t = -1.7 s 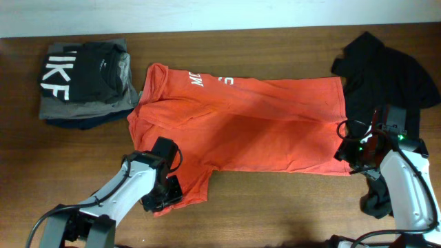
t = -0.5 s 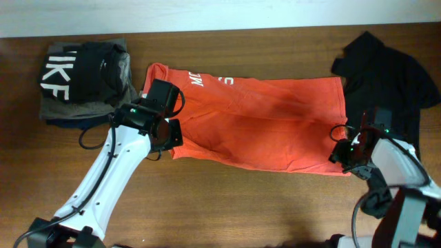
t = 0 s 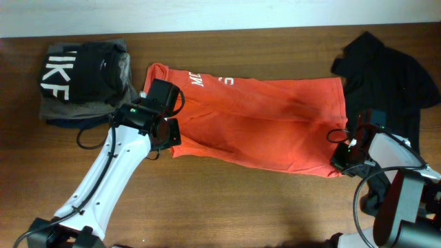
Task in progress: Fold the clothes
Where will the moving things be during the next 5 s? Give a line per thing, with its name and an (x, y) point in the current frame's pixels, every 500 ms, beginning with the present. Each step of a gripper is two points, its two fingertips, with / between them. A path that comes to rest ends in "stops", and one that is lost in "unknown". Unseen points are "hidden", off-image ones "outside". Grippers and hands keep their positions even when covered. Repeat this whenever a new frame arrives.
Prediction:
red T-shirt with white lettering: (245, 121) (250, 119) (250, 116) (242, 110) (238, 108) (235, 107) (233, 107) (232, 106) (232, 106) (232, 106) (240, 107)
robot's left gripper: (162, 140)/(162, 140) (152, 125)/(152, 125) (156, 112)/(156, 112) (153, 104)/(153, 104) (153, 92)/(153, 92) (153, 90)/(153, 90) (133, 94)/(164, 85) (117, 98)/(149, 87) stops
robot's right gripper: (339, 171)/(340, 171) (337, 175)/(337, 176) (336, 168)/(336, 168) (346, 138)/(346, 138) (350, 122)/(350, 122) (338, 110)/(338, 110) (324, 106)/(350, 117) (326, 116)/(344, 122) (328, 120)/(350, 126) (334, 125)/(357, 133) (355, 125)/(376, 137)

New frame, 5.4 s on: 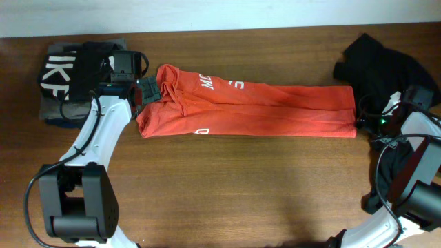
red T-shirt with white lettering: (240, 107) (240, 107) (240, 107) (240, 107) (240, 107) (240, 107) (240, 107) (240, 107) (240, 107) (222, 106) (212, 106)
robot's left gripper: (118, 98)/(150, 89) (118, 101)/(150, 93) (118, 106)/(150, 98) stops
robot's right gripper: (356, 123)/(378, 136) (375, 106)/(397, 120) (358, 101)/(383, 118) (339, 100)/(367, 112) (334, 122)/(358, 131) (336, 119)/(357, 125) (339, 110)/(357, 116) (343, 114)/(344, 114) (350, 99)/(350, 99) (289, 87)/(290, 87) (243, 91)/(243, 91)

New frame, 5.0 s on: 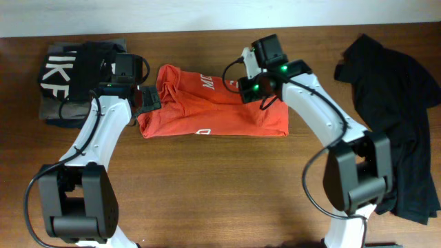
red T-shirt with white lettering: (212, 106) (212, 106) (212, 106) (212, 106) (213, 106) (213, 106) (201, 106) (194, 101) (203, 99) (212, 100) (222, 104)
robot's left gripper: (118, 108)/(150, 100) (118, 108)/(150, 100) (131, 101)/(162, 98) (131, 103)/(158, 104) (144, 96)/(168, 100) (163, 99)/(176, 102) (152, 100)/(153, 100) (156, 75)/(157, 75) (182, 67)/(183, 67) (205, 66)/(205, 66) (234, 80)/(234, 80)
robot's right gripper: (243, 91)/(243, 91) (223, 98)/(237, 94) (241, 86)/(265, 82) (256, 90)/(282, 87) (256, 90)/(282, 87) (256, 91)/(283, 88) (256, 91)/(283, 88) (261, 93)/(278, 92) (254, 114)/(254, 114) (250, 120)/(250, 120) (250, 120)/(250, 120)

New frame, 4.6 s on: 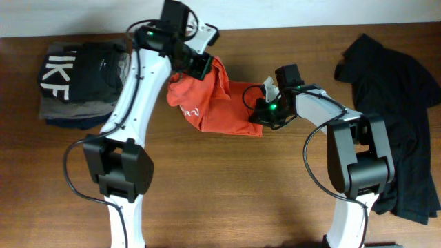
red T-shirt with white lettering: (214, 101) (224, 105) (232, 107) (233, 107) (235, 107) (237, 107) (237, 106) (238, 104) (240, 99) (239, 103) (239, 103)
robot's left gripper: (210, 68)/(211, 68) (239, 83)/(240, 83) (250, 92)/(251, 92) (248, 92)/(252, 95) (239, 58)/(265, 78) (136, 22)/(171, 26) (136, 25)/(170, 29) (135, 26)/(170, 30) (135, 29)/(170, 33) stops
robot's right gripper: (250, 120)/(250, 120) (250, 120)/(250, 120) (251, 119)/(251, 119) (296, 76)/(296, 76) (302, 74)/(302, 74) (247, 82)/(260, 79) (243, 89)/(253, 84) (245, 70)/(245, 70) (266, 44)/(270, 42) (262, 71)/(281, 70) (248, 108)/(266, 109)

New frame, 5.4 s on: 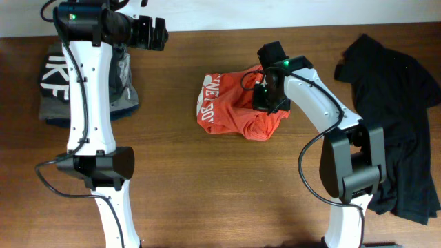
red T-shirt with white lettering: (239, 103) (239, 103) (239, 103) (239, 104) (246, 105) (254, 105) (260, 105) stops
robot's left gripper: (133, 32)/(168, 36) (133, 32)/(168, 35) (133, 31)/(168, 34) (133, 30)/(168, 34) (131, 30)/(167, 34) (131, 30)/(166, 34) (131, 31)/(166, 35) (131, 31)/(166, 35) (131, 31)/(166, 35) (195, 35)/(227, 47) (273, 84)/(298, 104)
robot's right gripper: (262, 109)/(262, 109) (265, 100)/(273, 101) (229, 96)/(241, 95) (233, 99)/(234, 99) (262, 93)/(262, 93) (269, 96)/(292, 98) (262, 109)/(273, 108) (261, 109)/(261, 109) (291, 109)/(291, 109) (321, 84)/(347, 95) (357, 88)/(382, 105)

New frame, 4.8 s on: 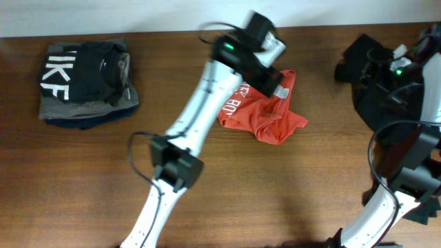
red T-shirt with white lettering: (260, 105) (260, 105) (260, 105) (255, 103) (226, 84) (158, 52) (62, 44) (36, 41) (49, 54) (65, 68) (64, 63)
robot's left gripper: (253, 70)/(280, 87) (282, 99)/(305, 121) (269, 100)/(292, 119) (278, 107)/(280, 109) (237, 68)/(240, 69) (161, 12)/(165, 13) (59, 17)/(63, 20) (22, 16)/(27, 19) (50, 38)/(53, 41) (106, 47)/(126, 70) (92, 43)/(122, 57)
robot's right gripper: (353, 87)/(379, 103) (357, 88)/(382, 105) (357, 87)/(382, 105) (357, 87)/(382, 105) (356, 87)/(382, 105) (356, 87)/(382, 104) (331, 84)/(358, 98) (312, 85)/(340, 96) stops

